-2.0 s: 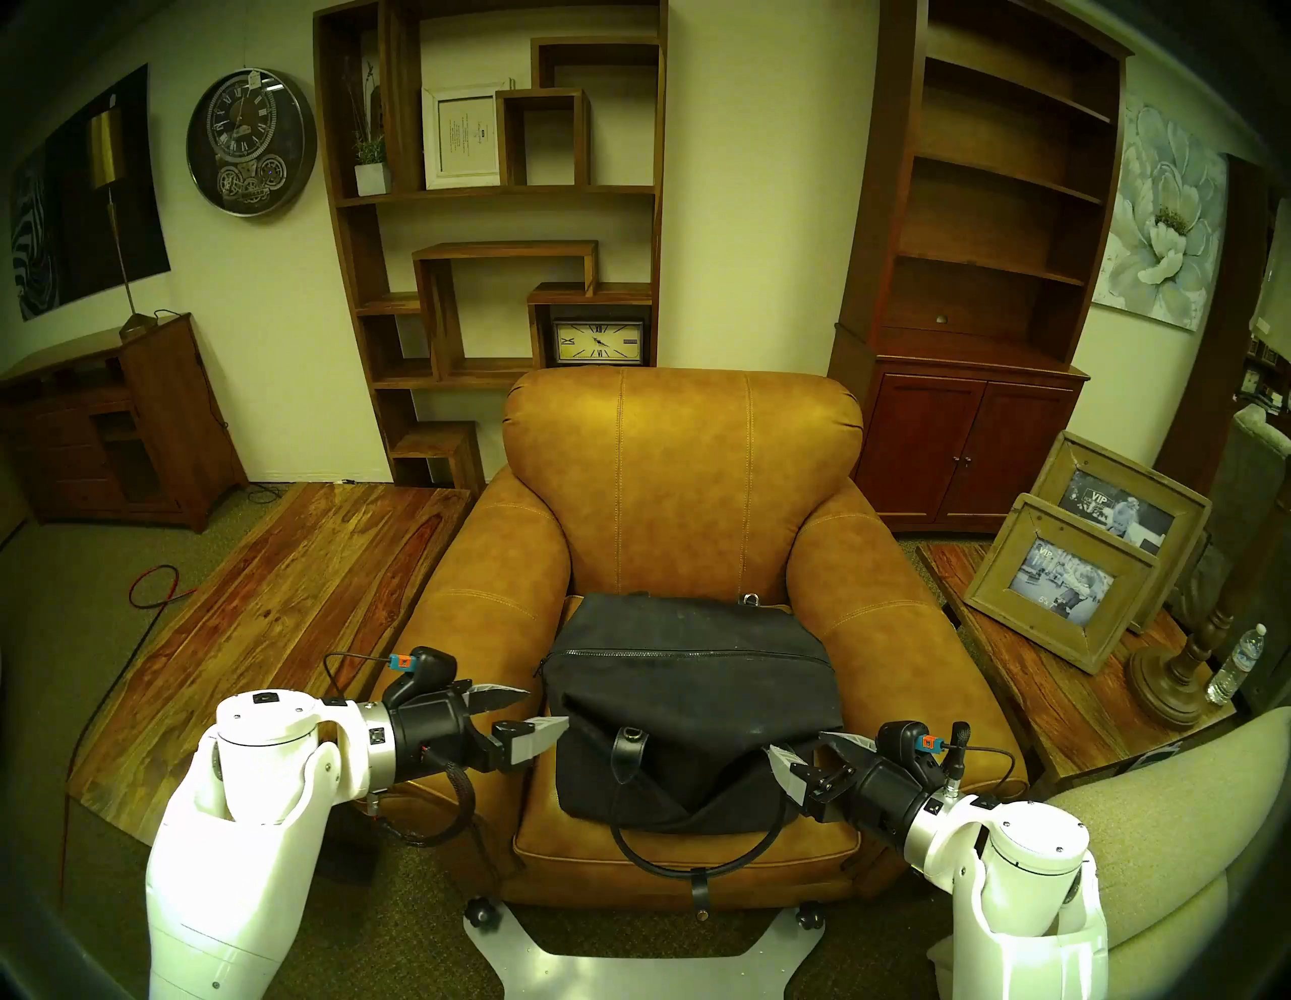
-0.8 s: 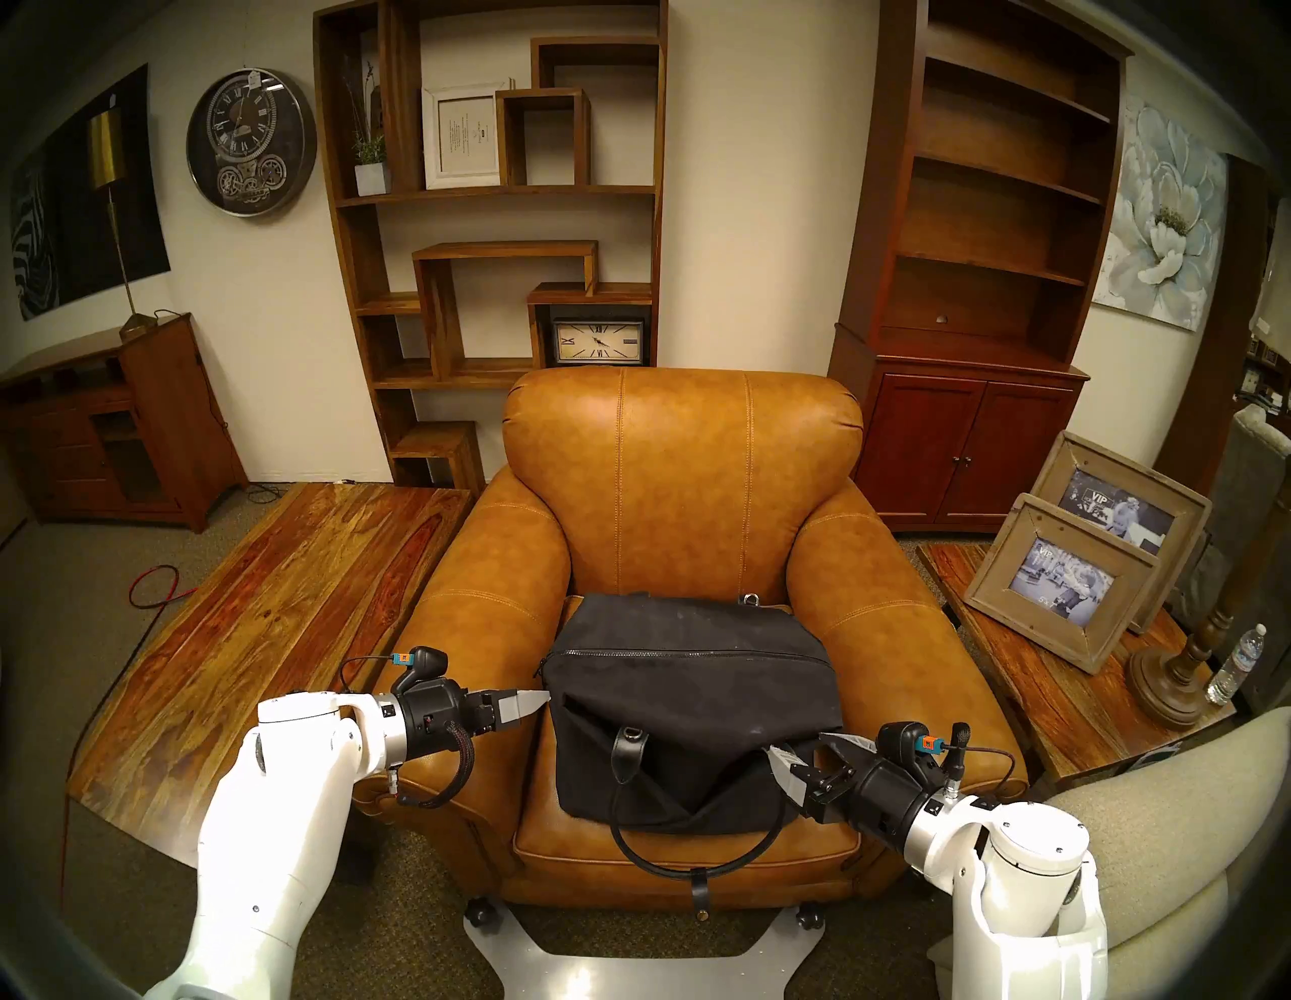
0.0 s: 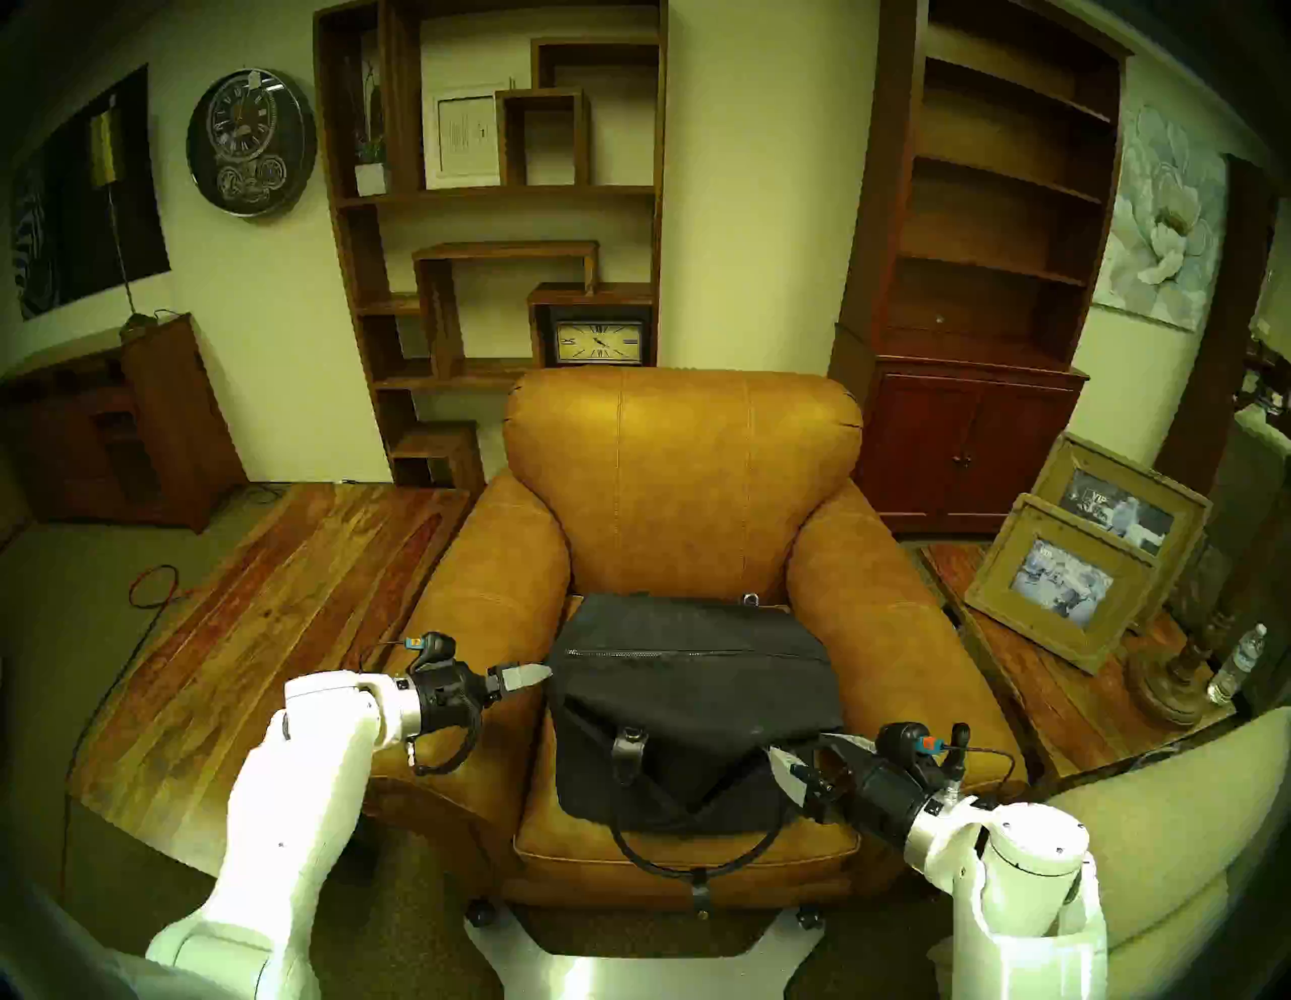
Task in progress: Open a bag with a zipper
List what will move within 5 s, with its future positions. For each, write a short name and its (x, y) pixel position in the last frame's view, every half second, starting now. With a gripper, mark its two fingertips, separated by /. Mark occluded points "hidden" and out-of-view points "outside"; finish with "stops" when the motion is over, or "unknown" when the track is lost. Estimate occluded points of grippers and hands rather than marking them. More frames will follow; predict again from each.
robot's left gripper: (525, 680)/(551, 670) (530, 679)/(556, 668) (528, 673)/(551, 659) (539, 675)/(559, 658) (543, 670)/(562, 653) (539, 674)/(559, 656) (539, 669)/(547, 661) (543, 665)/(549, 660) (550, 666)/(551, 666) (555, 668)/(557, 668) (564, 650)/(567, 650)

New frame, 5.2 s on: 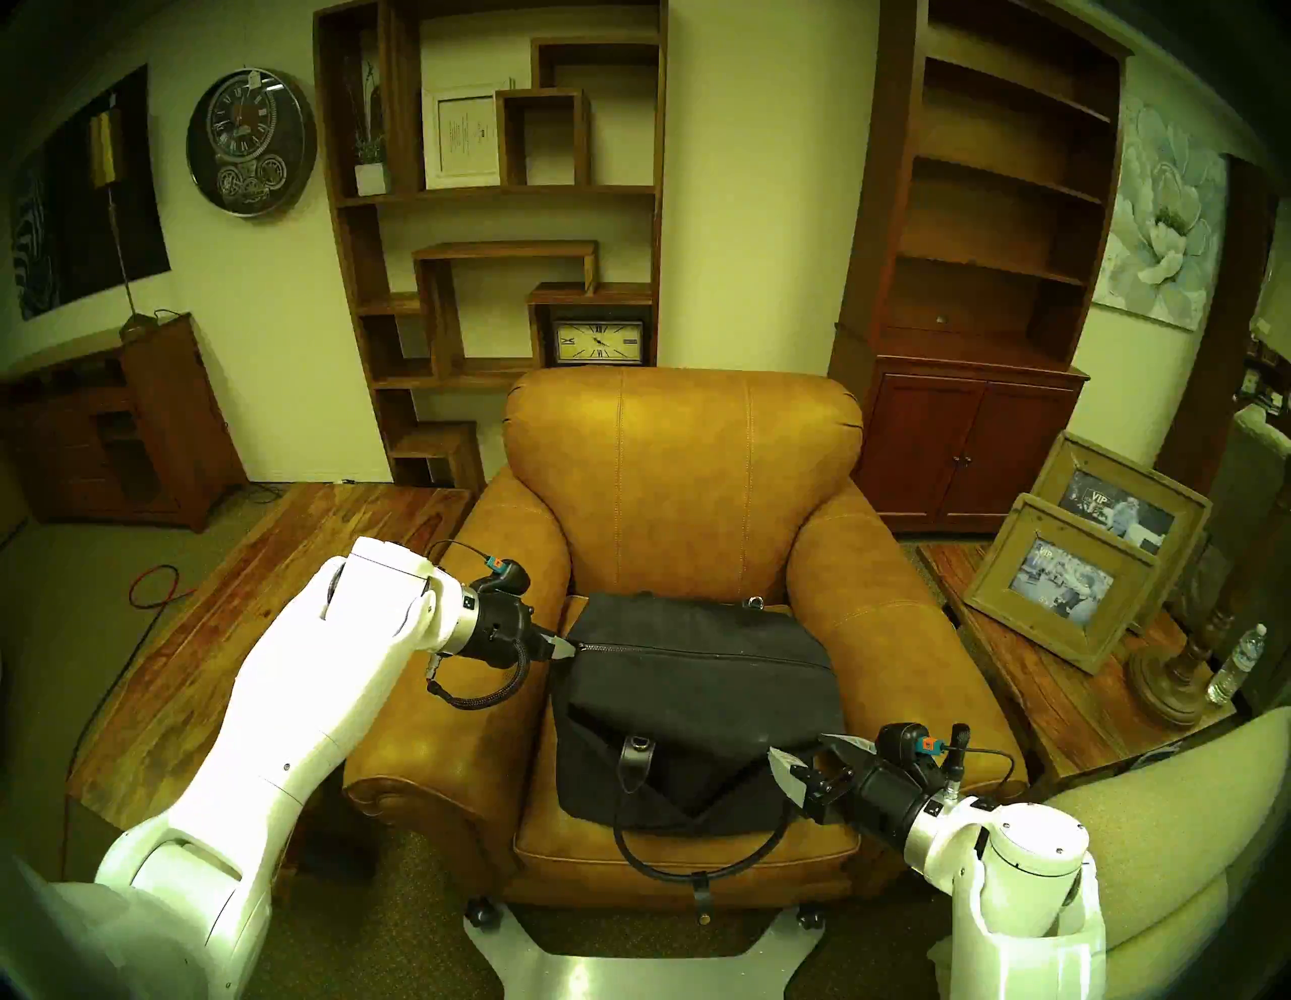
robot's left gripper: (577, 652)/(579, 653) (612, 653)/(615, 654) (655, 659)/(657, 660) (709, 667)/(711, 669) (756, 668)/(758, 670) (790, 667)/(792, 669) (812, 664)/(814, 667) (853, 664)/(854, 666) (819, 613)/(853, 643) (689, 642)/(725, 662) (641, 631)/(675, 643)
robot's right gripper: (818, 735)/(769, 749) (819, 735)/(770, 749) (900, 747)/(849, 758) (936, 780)/(886, 789) (941, 791)/(893, 800) (947, 798)/(899, 805) (957, 805)/(910, 811) (967, 807)/(921, 812) (952, 775)/(907, 782) (924, 722)/(882, 729) (888, 702)/(850, 705)

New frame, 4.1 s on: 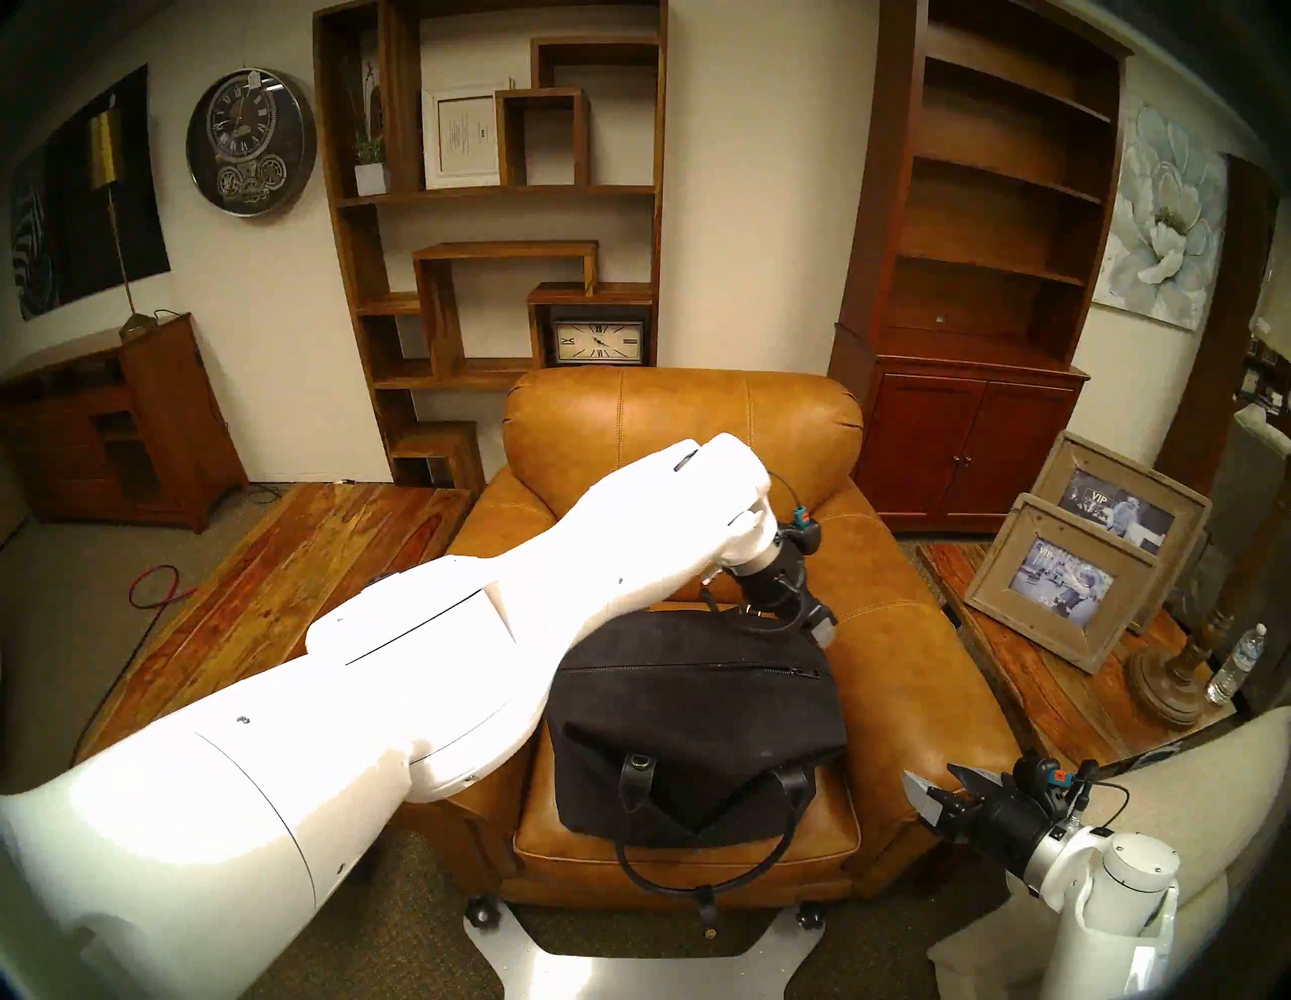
robot's left gripper: (788, 616)/(824, 646) (675, 644)/(711, 663) (635, 621)/(668, 632) (597, 602)/(625, 608) (572, 600)/(594, 607) (550, 609)/(563, 622) (554, 618)/(553, 642) (547, 633)/(531, 675) (540, 637)/(520, 692) (535, 628)/(524, 687) (526, 618)/(527, 677)
robot's right gripper: (946, 764)/(902, 770) (917, 716)/(875, 722) (881, 700)/(844, 703) (858, 692)/(824, 691) (840, 677)/(809, 673) (827, 676)/(797, 669) (810, 671)/(783, 661) (801, 672)/(776, 661) (805, 684)/(778, 670) (808, 686)/(779, 673) (799, 693)/(771, 681)

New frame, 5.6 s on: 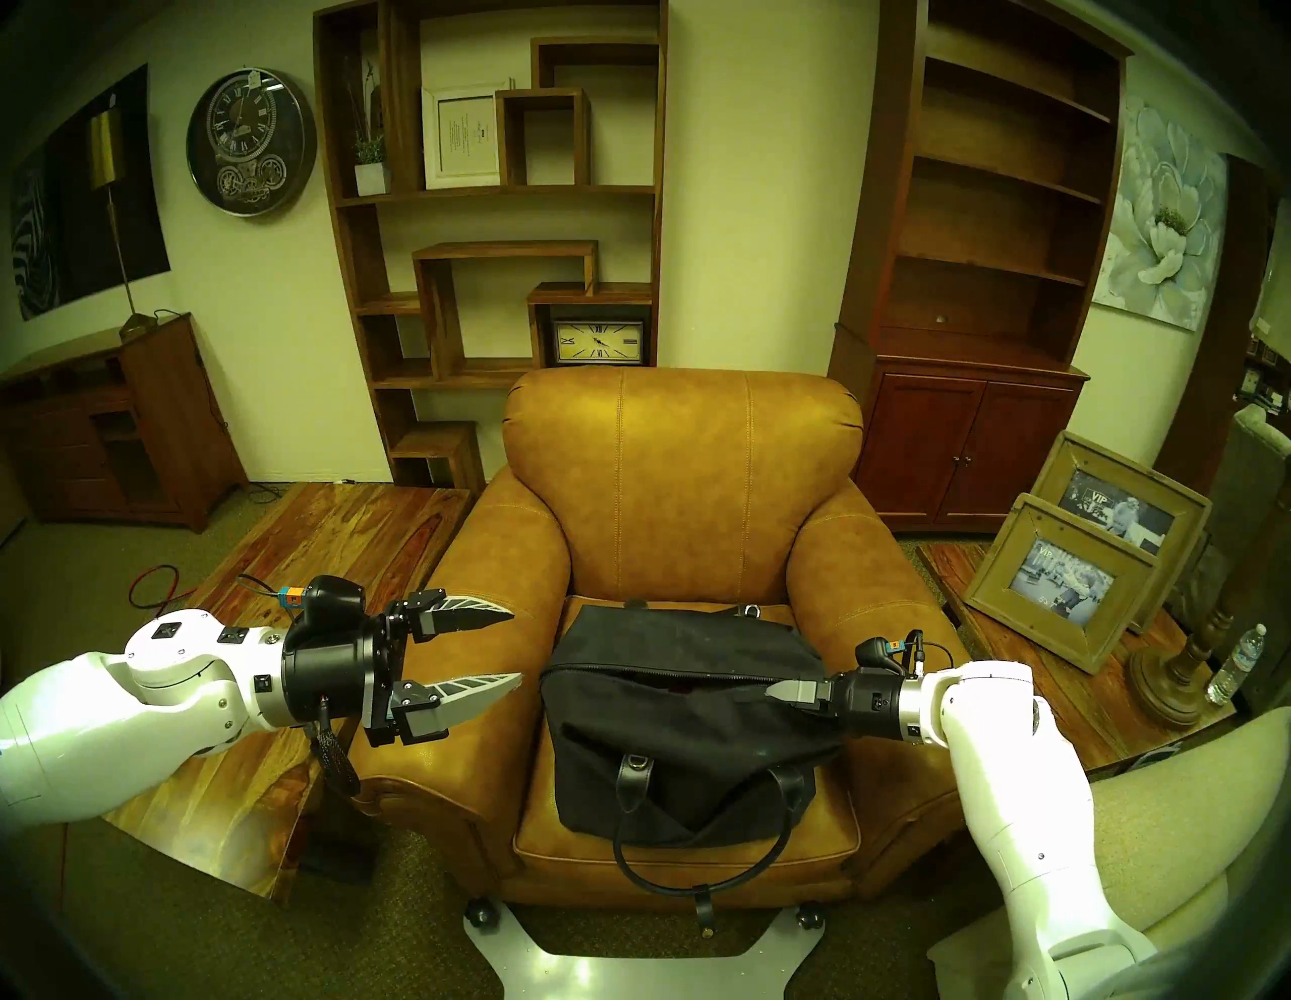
robot's right gripper: (787, 701)/(762, 691) (776, 709)/(771, 707) (791, 705)/(790, 705) (824, 691)/(823, 691) (837, 677)/(836, 677) (834, 676)/(811, 664) (807, 677)/(784, 668) (799, 677)/(777, 667) stops

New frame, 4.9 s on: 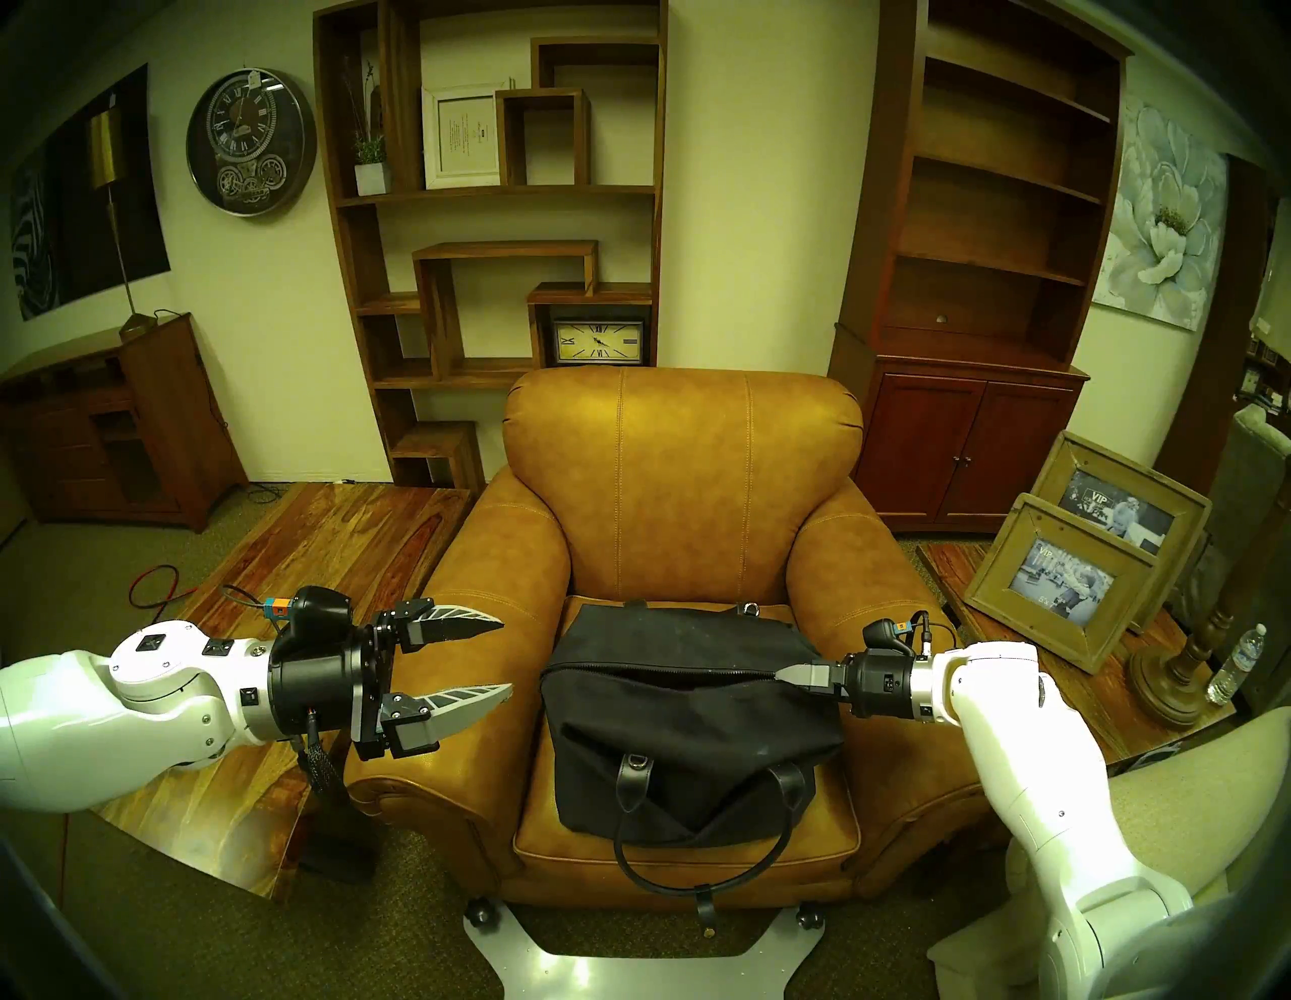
robot's left gripper: (502, 625)/(512, 685) (502, 625)/(512, 685) (502, 625)/(512, 685) (502, 625)/(512, 685) (502, 625)/(512, 685) (503, 624)/(512, 684) (503, 623)/(512, 684) (503, 622)/(512, 683) (503, 623)/(513, 683) (504, 625)/(514, 686) (518, 680)/(527, 749)
robot's right gripper: (790, 680)/(775, 674) (794, 678)/(779, 671) (790, 678)/(781, 673) (794, 674)/(789, 672) (816, 673)/(815, 673) (841, 680)/(840, 680) (833, 690)/(832, 690) (824, 699)/(823, 699) (874, 648)/(842, 648) (834, 600)/(808, 613) (780, 628)/(765, 654)

